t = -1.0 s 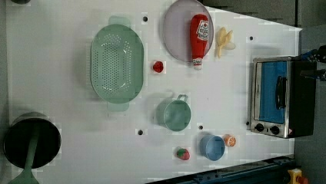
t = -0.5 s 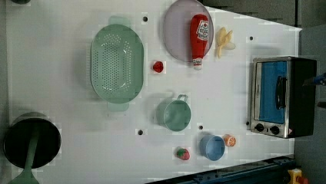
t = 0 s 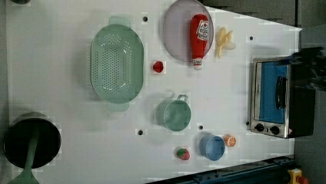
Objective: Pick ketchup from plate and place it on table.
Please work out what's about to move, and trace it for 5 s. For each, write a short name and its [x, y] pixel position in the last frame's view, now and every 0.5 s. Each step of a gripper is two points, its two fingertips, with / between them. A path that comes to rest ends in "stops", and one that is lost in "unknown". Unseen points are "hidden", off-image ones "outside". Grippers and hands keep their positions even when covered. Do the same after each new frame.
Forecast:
red ketchup bottle: [199, 40] [199, 40] [199, 40] [198, 40] [198, 39] [201, 36] [203, 35] [240, 38] [281, 41] [260, 62] [240, 84]
black robot gripper: [277, 63]/[290, 81] [222, 69]/[239, 79] [211, 58]/[228, 66] [200, 47]/[216, 54] [190, 41]/[207, 47] [188, 37]/[205, 42] [191, 35]/[208, 40] [226, 36]/[245, 43] [265, 37]/[286, 47] [246, 60]/[265, 67] [227, 82]/[245, 88]

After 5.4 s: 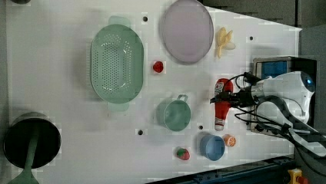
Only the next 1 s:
red ketchup bottle: [223, 103] [214, 102] [211, 101]
black robot gripper: [210, 102]/[227, 106] [223, 88]/[240, 95] [260, 71]/[275, 86]

